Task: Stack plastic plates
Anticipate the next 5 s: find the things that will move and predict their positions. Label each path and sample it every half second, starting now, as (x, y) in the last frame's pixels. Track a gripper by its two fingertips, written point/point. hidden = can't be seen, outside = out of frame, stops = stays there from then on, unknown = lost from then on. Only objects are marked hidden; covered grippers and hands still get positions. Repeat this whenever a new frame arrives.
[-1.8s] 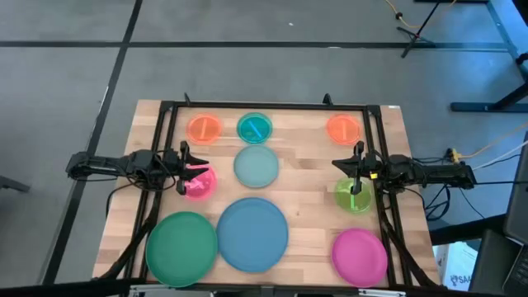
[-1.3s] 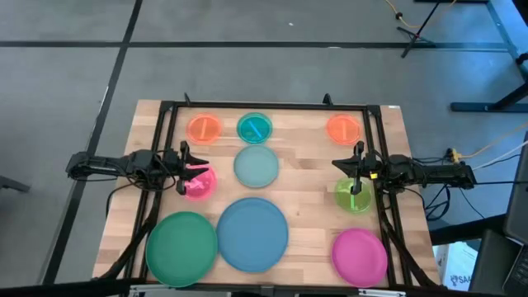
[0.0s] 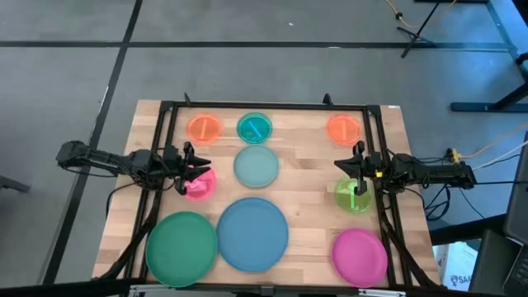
large green plate: (182, 249) (182, 249) (182, 249) (182, 249) (182, 249) (182, 249) (181, 250) (189, 255) (211, 255) (247, 238) (256, 231)
large blue plate: (252, 234) (252, 234) (252, 234) (252, 234) (252, 234) (252, 234) (252, 234) (260, 232) stops
robot's left gripper: (211, 164)/(211, 169) (227, 184)/(226, 190) (235, 171)/(236, 177) (231, 182)/(231, 194) (203, 210)/(206, 219) (198, 212)/(199, 223) (198, 212)/(200, 221) (194, 219)/(194, 220) (202, 221)/(202, 221) (237, 201)/(237, 202) (245, 196)/(245, 196)
robot's right gripper: (334, 164)/(334, 163) (334, 167)/(334, 167) (328, 169)/(328, 169) (327, 174)/(327, 174) (323, 176)/(323, 176) (323, 176)/(323, 175) (322, 177)/(322, 176) (322, 174)/(322, 174) stops

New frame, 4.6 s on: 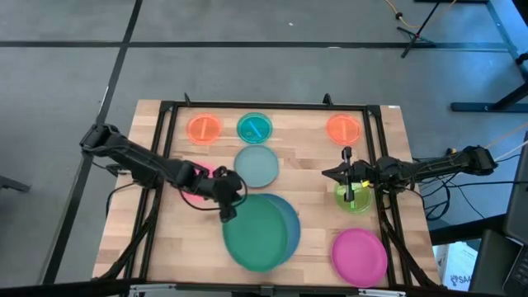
magenta plate: (360, 257) (360, 257) (360, 257) (360, 257) (360, 257) (360, 257) (360, 257) (357, 259) (335, 252) (309, 233) (290, 222)
robot's left gripper: (242, 198)/(242, 198) (244, 197)/(244, 197) (248, 193)/(249, 199) (264, 208)/(263, 215) (260, 208)/(259, 215) (261, 205)/(260, 212) stops
robot's right gripper: (322, 173)/(322, 172) (322, 173)/(322, 172) (322, 178)/(321, 175) (317, 195)/(316, 185) (342, 229)/(340, 220) (345, 233)/(344, 222) (346, 235)/(345, 226) (346, 232)/(346, 232) (333, 227)/(333, 227) (313, 205)/(313, 205) (298, 192)/(298, 192)

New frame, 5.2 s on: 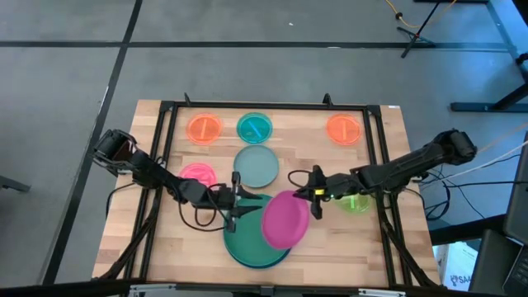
magenta plate: (285, 220) (271, 220) (267, 222) (264, 227) stops
robot's left gripper: (262, 199)/(261, 207) (261, 200)/(261, 208) (261, 201)/(261, 208) (262, 202)/(261, 209) (260, 191)/(261, 197) (263, 178)/(264, 184) (258, 173)/(260, 182) (243, 150)/(249, 158) (230, 154)/(238, 160) (232, 160)/(239, 165) (237, 159)/(240, 161)
robot's right gripper: (293, 194)/(293, 194) (277, 192)/(277, 192) (275, 197)/(275, 196) (275, 204)/(275, 197) (297, 211)/(296, 203) (309, 216)/(308, 208) (309, 214)/(307, 206) (309, 212)/(308, 204) stops

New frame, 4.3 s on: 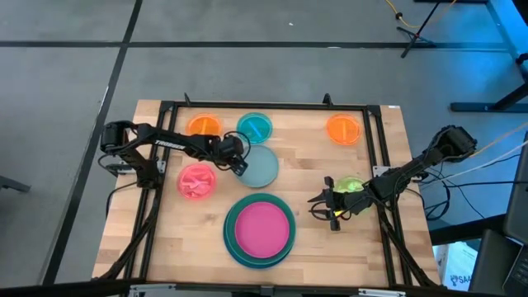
pale blue plate: (256, 166) (255, 167) (254, 169) (253, 170) (260, 169) (267, 168) (269, 185) (262, 220) (260, 229) stops
robot's left gripper: (234, 158)/(241, 163) (234, 160)/(240, 164) (238, 157)/(239, 158) (238, 156)/(238, 157) (245, 157)/(245, 157) (252, 152)/(252, 152) (261, 161)/(261, 161) (259, 193)/(259, 193) (260, 204)/(260, 204) (260, 200)/(260, 204) (249, 192)/(250, 198)

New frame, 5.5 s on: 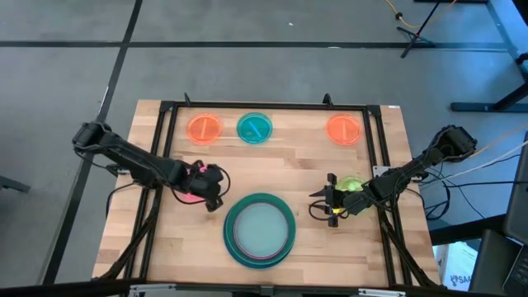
translucent pink plate: (197, 181) (197, 181) (197, 181) (199, 174) (212, 176) (242, 195) (261, 220) (261, 221) (261, 226) stops
robot's left gripper: (217, 185)/(220, 190) (212, 190)/(214, 195) (208, 188)/(211, 193) (207, 189)/(207, 189) (218, 190)/(218, 190) (243, 209)/(243, 209) (251, 236)/(251, 236) (250, 235)/(250, 236) (250, 234)/(249, 240) (248, 201)/(248, 207) (227, 159)/(230, 164)
robot's right gripper: (309, 204)/(309, 196) (309, 204)/(309, 196) (309, 204)/(309, 196) (309, 204)/(309, 196) (309, 204)/(309, 196) (309, 204)/(309, 196) (309, 204)/(309, 196) (309, 204)/(309, 196) (309, 204)/(309, 196) (308, 196)/(310, 188) (309, 190)/(311, 182)

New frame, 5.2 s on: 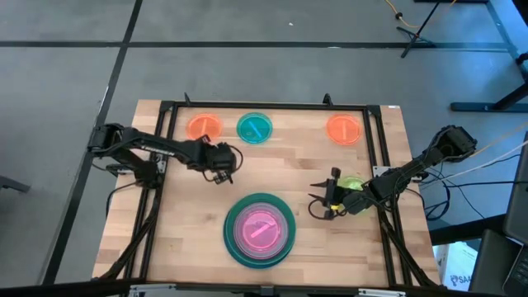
small orange plate: (204, 129) (204, 129) (204, 129) (206, 129) (208, 129) (211, 129) (226, 154) (245, 185) (261, 215) (262, 227) (262, 225)
robot's left gripper: (218, 155)/(220, 160) (207, 141)/(210, 145) (209, 140)/(211, 145) (209, 141)/(211, 145) (207, 138)/(208, 141) (214, 143)/(214, 144) (237, 164)/(237, 164) (248, 199)/(248, 199) (249, 230)/(249, 230) (252, 240)/(252, 240) (249, 239)/(247, 245)
robot's right gripper: (309, 194)/(310, 186) (310, 209)/(309, 201) stops

